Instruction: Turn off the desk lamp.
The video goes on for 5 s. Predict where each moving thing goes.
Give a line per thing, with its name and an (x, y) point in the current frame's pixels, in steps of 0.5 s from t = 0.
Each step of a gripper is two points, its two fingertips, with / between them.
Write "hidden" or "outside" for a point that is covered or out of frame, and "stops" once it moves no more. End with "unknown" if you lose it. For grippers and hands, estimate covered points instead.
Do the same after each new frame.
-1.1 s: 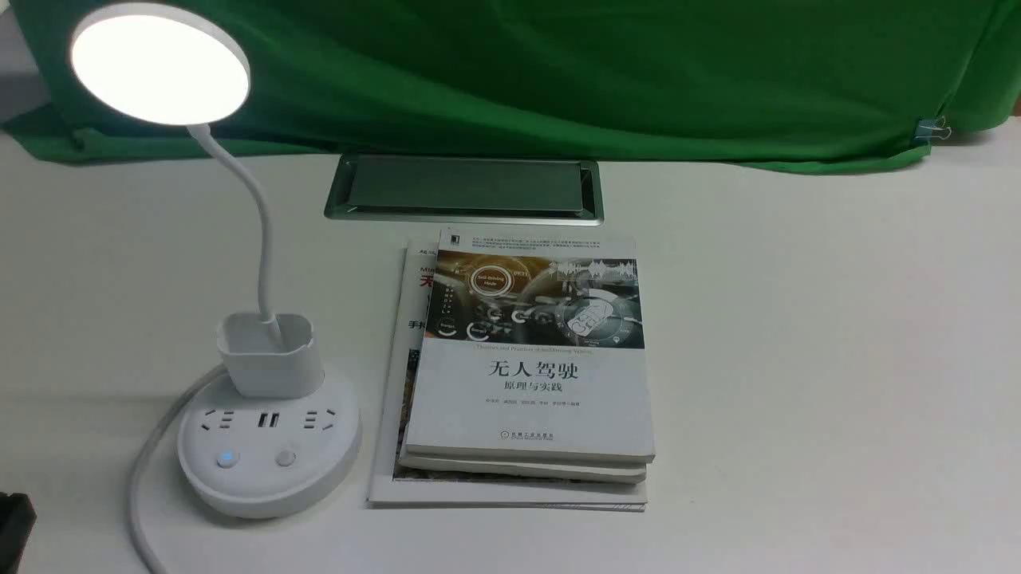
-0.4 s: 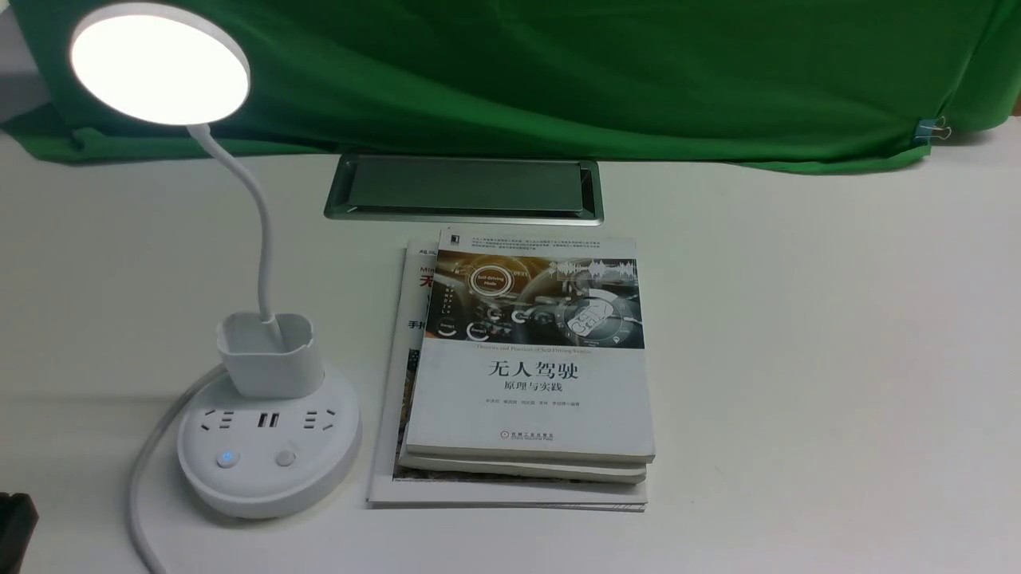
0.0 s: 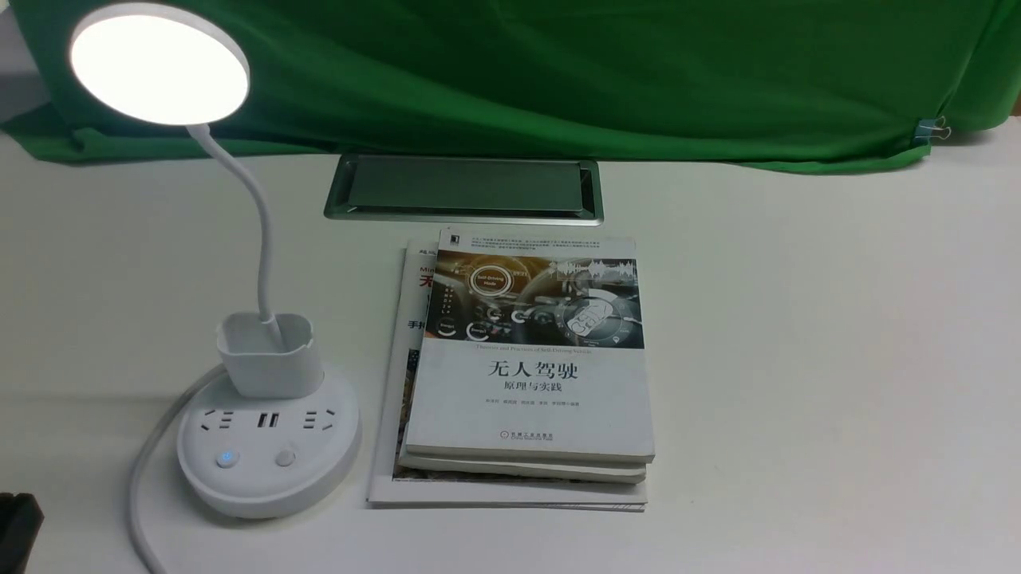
robot's left gripper: (21, 513)/(25, 513) outside outside (3, 287)/(6, 287) (187, 393)/(189, 392) (292, 419)/(294, 420) (303, 460)/(305, 461) (278, 387)/(281, 388) (299, 471)/(301, 471) (217, 346)/(219, 346) outside

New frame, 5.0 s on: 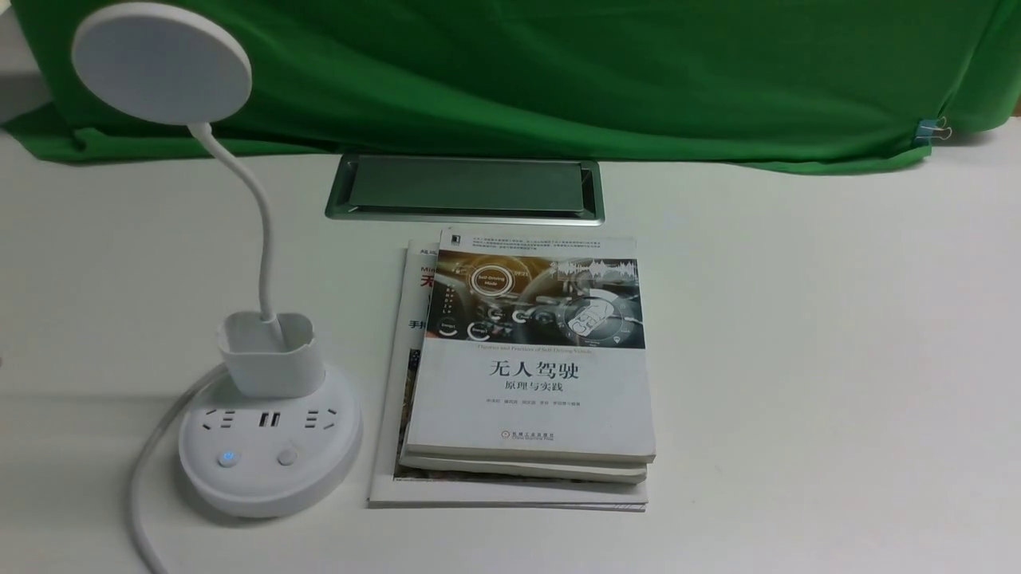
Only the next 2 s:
robot's left gripper: outside outside (47, 498)/(51, 499) (67, 524)/(70, 525) (53, 521)/(56, 521)

